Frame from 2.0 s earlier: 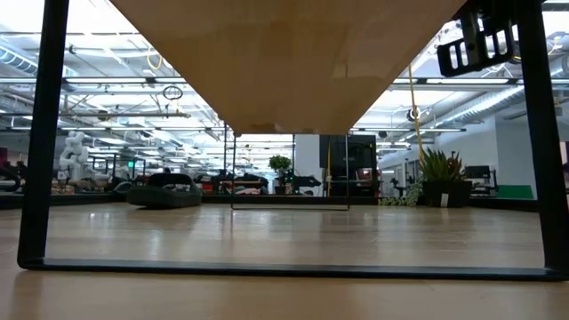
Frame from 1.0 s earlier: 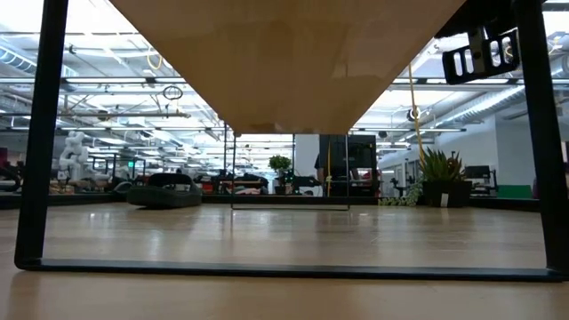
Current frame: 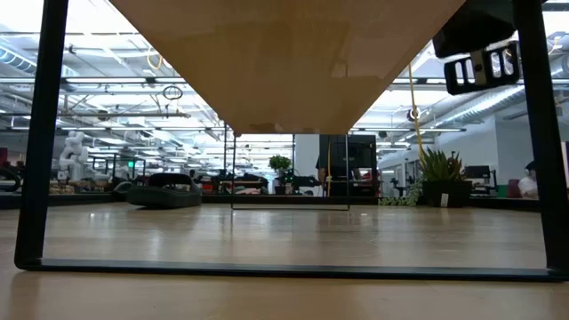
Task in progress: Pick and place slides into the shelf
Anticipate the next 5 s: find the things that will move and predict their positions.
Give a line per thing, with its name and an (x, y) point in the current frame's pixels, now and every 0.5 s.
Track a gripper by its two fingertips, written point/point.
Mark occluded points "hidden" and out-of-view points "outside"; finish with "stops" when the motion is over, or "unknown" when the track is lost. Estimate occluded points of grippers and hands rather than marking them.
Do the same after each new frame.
robot's left gripper: outside/(170, 3) outside/(170, 3) outside/(170, 3) outside/(170, 3) outside/(169, 3) outside/(168, 5) (162, 13)/(174, 13) (143, 81)/(145, 90) (159, 124)/(162, 129) (168, 140)/(178, 135) (175, 168)/(181, 162)
robot's right gripper: outside/(411, 10) outside/(418, 31) outside/(416, 45) outside/(419, 48) outside/(401, 46) (358, 11)/(375, 59) outside outside outside outside outside

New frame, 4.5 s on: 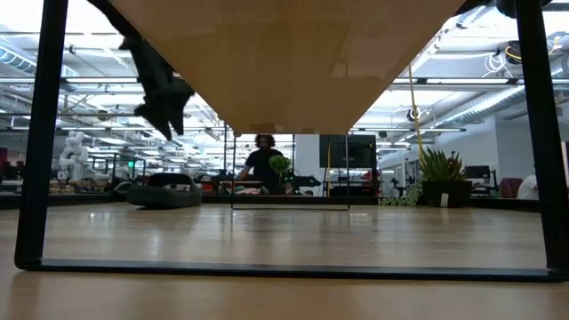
robot's left gripper: (168, 140)/(178, 135) (175, 168)/(181, 162) (176, 173)/(181, 164) (180, 172)/(184, 162) (176, 181)/(180, 169) (174, 179)/(179, 166) (167, 183)/(171, 170) (169, 179)/(173, 164) (161, 186)/(164, 176) (167, 180)/(170, 169) (168, 176)/(170, 165)

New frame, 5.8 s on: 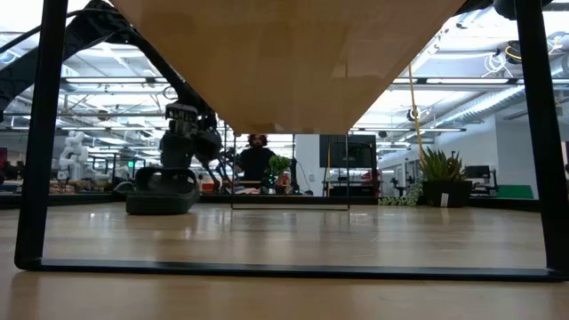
black slide sandal: (163, 193) (165, 172) (168, 151) (170, 139) hidden hidden hidden hidden hidden hidden hidden
robot's left gripper: (166, 166)/(166, 166) (165, 145)/(165, 145) (162, 115)/(162, 115) (169, 90)/(169, 90) (182, 38)/(182, 38) outside outside outside outside outside (253, 2)/(253, 2)

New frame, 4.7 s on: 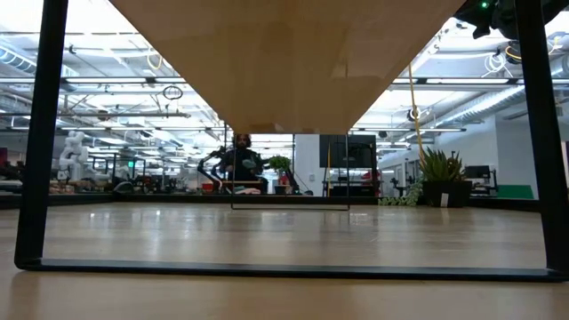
black slide sandal: hidden (345, 60) (354, 53) (369, 41) (378, 37) (366, 41) (359, 38) (356, 36) (352, 36) (347, 32) hidden
robot's left gripper: outside (251, 16)/(251, 16) (249, 8)/(249, 8) (274, 7)/(274, 7) outside (250, 9)/(250, 9) (243, 4)/(243, 4) (238, 11)/(241, 3) (234, 16)/outside (226, 11)/outside (213, 19)/outside

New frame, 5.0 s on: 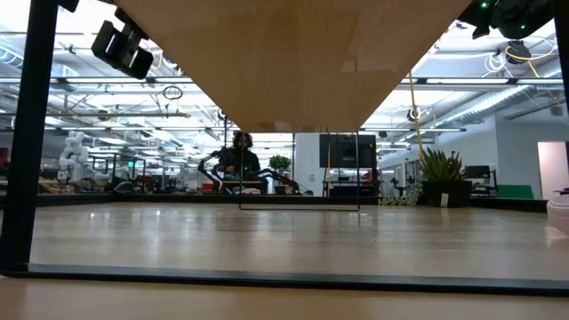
robot's left gripper: (213, 19)/outside (220, 13)/outside (226, 6)/outside (222, 18)/outside (230, 18)/outside (227, 24)/outside (223, 22)/outside (194, 35)/(208, 7) (161, 46)/(177, 20) (155, 38)/(173, 12) (163, 36)/(180, 9)

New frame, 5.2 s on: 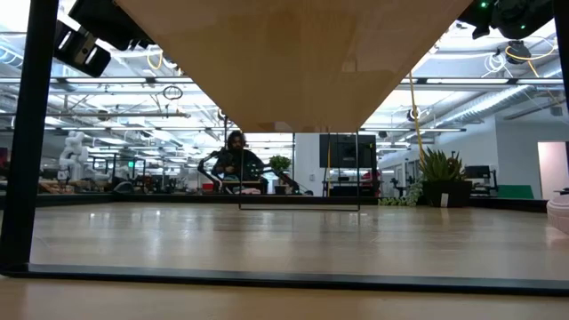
robot's left gripper: (166, 36)/(183, 8) (157, 17)/outside (113, 45)/(129, 21) (79, 71)/(96, 49) (70, 68)/(87, 45) (71, 66)/(89, 43) (81, 61)/(100, 38) (84, 58)/(102, 35) (83, 58)/(100, 34) stops
robot's right gripper: outside outside outside outside (514, 23)/(512, 71) outside/(567, 149) outside outside outside outside outside

